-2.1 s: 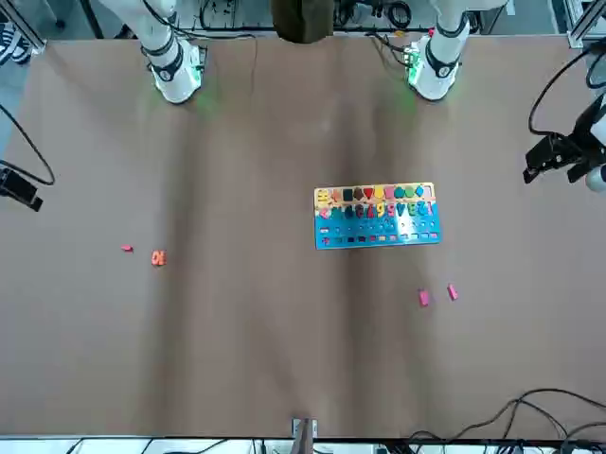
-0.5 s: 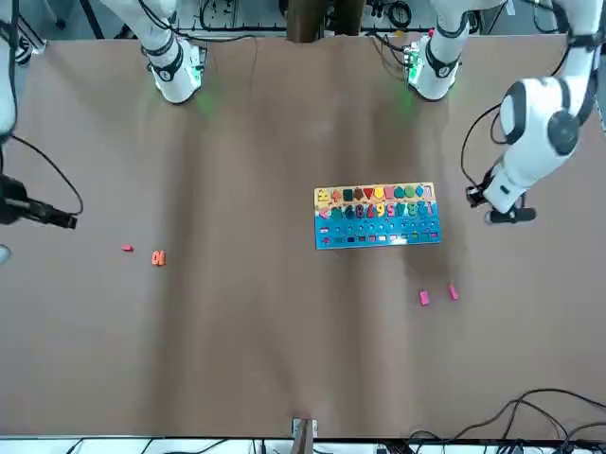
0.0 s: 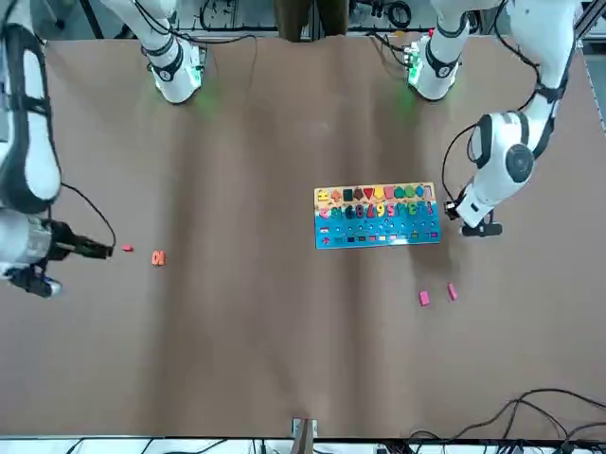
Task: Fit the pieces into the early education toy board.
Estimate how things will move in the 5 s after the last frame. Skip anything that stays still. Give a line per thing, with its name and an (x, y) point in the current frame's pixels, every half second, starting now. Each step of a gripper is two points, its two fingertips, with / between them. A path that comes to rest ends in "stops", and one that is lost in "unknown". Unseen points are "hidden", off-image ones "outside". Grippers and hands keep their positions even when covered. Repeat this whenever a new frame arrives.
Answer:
blue and yellow toy puzzle board: (377, 216) (377, 216) (377, 212) (377, 212) (377, 212) (374, 212) (358, 213) (328, 216) (286, 219) (267, 219) (264, 219)
left gripper: (107, 258)/(112, 248) (155, 268)/(157, 256) (161, 269)/(164, 255) (163, 265)/(165, 252) stops
right gripper: (451, 219)/(445, 205) (437, 215)/(433, 202) (435, 215)/(431, 202) (435, 215)/(431, 202) (440, 214)/(436, 202) (435, 213)/(431, 201) (418, 213)/(414, 202) (385, 217)/(382, 205) (343, 220)/(340, 209) (324, 219)/(321, 207) (330, 224)/(327, 213)

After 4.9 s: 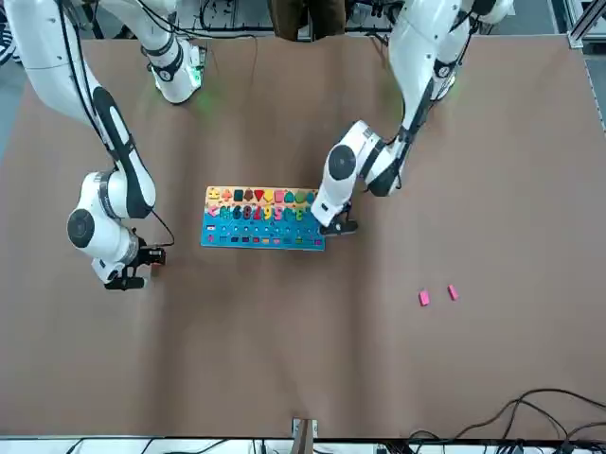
orange number 10 piece: (158, 257) (158, 259) (158, 259) (157, 260) (158, 257) (187, 246) (200, 234) (213, 226) (223, 219) (225, 216) (227, 212)
left gripper: (163, 264)/(165, 252) (163, 264)/(165, 253) (163, 264)/(165, 253) (162, 264)/(164, 253) (163, 261)/(165, 250) (191, 250)/(193, 238) (205, 236)/(207, 225) (218, 228)/(220, 218) (226, 221)/(228, 211) (229, 218)/(231, 208) (231, 216)/(233, 205)
right gripper: (322, 219)/(319, 207) (362, 248)/(359, 236) (401, 291)/(399, 280) (404, 298)/(402, 288) (412, 304)/(410, 292) (413, 303)/(411, 291) (416, 303)/(414, 292) (415, 303)/(413, 293) (377, 262)/(375, 253) (349, 230)/(348, 220) (321, 198)/(320, 188)

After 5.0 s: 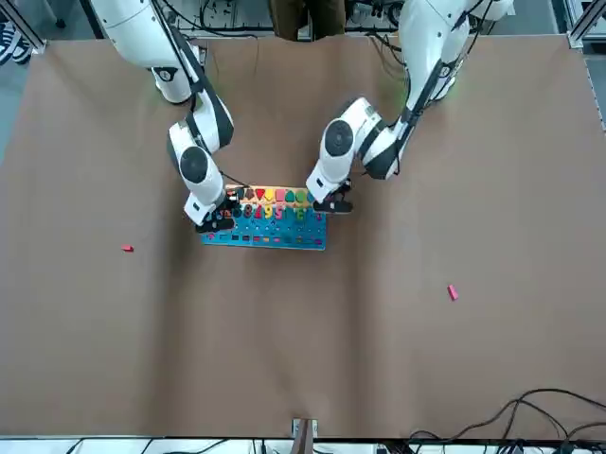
left gripper: (231, 216)/(233, 205) (231, 216)/(233, 205) (231, 216)/(233, 204) (223, 217)/(225, 202) (189, 229)/(192, 216) (147, 251)/(150, 241) (131, 258)/(133, 246) (131, 257)/(133, 244) (133, 255)/(134, 244) stops

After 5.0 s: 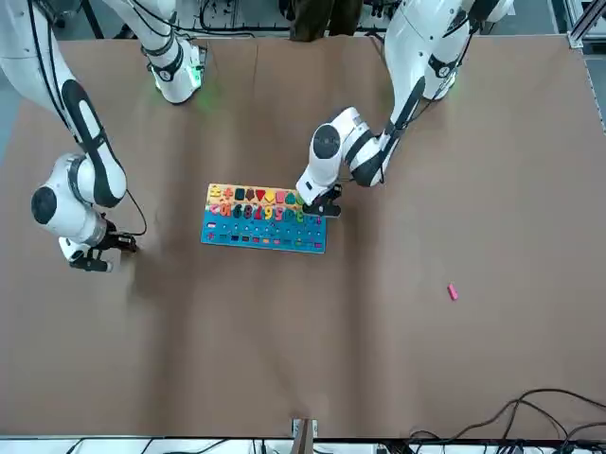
pink number 1 piece: (453, 292) (453, 292) (453, 292) (453, 292) (453, 292) (453, 292) (453, 292) (453, 292) hidden hidden (401, 276)
left gripper: (134, 253)/(135, 244) (133, 253)/(134, 244) (131, 253)/(132, 246) (131, 253)/(132, 246) (131, 253)/(132, 246) (131, 252)/(132, 245) (133, 250)/(134, 243) (152, 246)/(153, 239) (181, 239)/(182, 233) (199, 237)/(200, 230) (210, 232)/(211, 225)
right gripper: (317, 206)/(316, 195) (320, 210)/(319, 197) (340, 230)/(337, 218) (406, 284)/(402, 272) (442, 295)/(437, 285) (442, 297)/(437, 287) (446, 296)/(441, 287) (448, 298)/(443, 288) (449, 301)/(445, 293) (447, 302)/(443, 294) (410, 284)/(406, 277)

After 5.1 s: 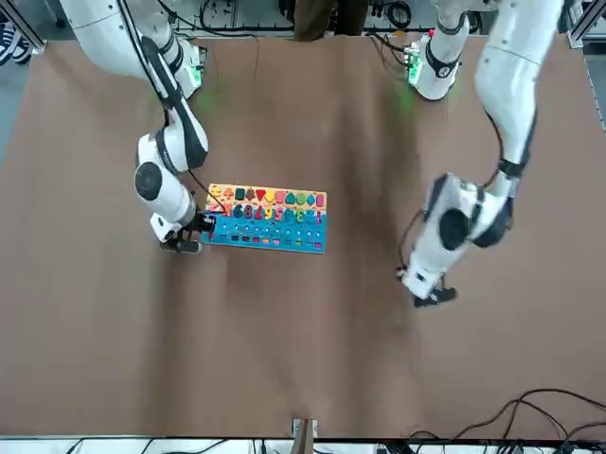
left gripper: (212, 231)/(213, 224) (216, 227)/(217, 220) (217, 226)/(218, 219) (217, 226)/(218, 219) (217, 226)/(218, 219) (215, 228)/(216, 220) (215, 228)/(216, 219) (211, 229)/(213, 217) (174, 231)/(178, 218) (101, 215)/(106, 202) (62, 212)/(67, 200)
right gripper: (401, 280)/(397, 272) (346, 241)/(343, 234) (322, 222)/(320, 215) (314, 218)/(312, 210) (312, 220)/(311, 213) (310, 219)/(308, 212) (309, 218)/(307, 210) (309, 218)/(307, 210) stops

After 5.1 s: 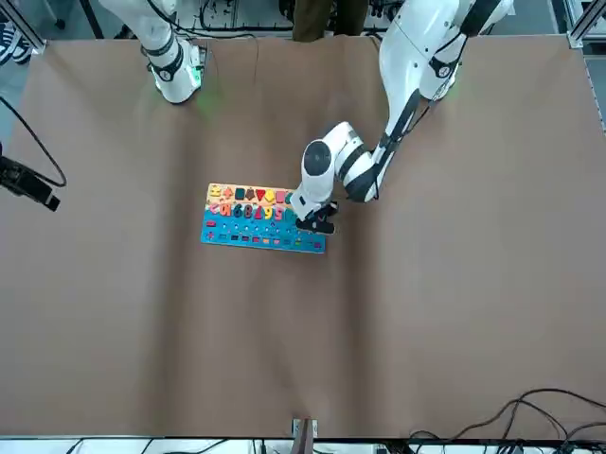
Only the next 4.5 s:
right gripper: (312, 220)/(311, 213) (312, 221)/(311, 214) (312, 222)/(311, 215) (312, 223)/(311, 216) (312, 223)/(311, 216) (312, 223)/(311, 215) (313, 224)/(312, 212) (377, 223)/(374, 207) (440, 222)/(436, 202) (492, 175)/(490, 152)

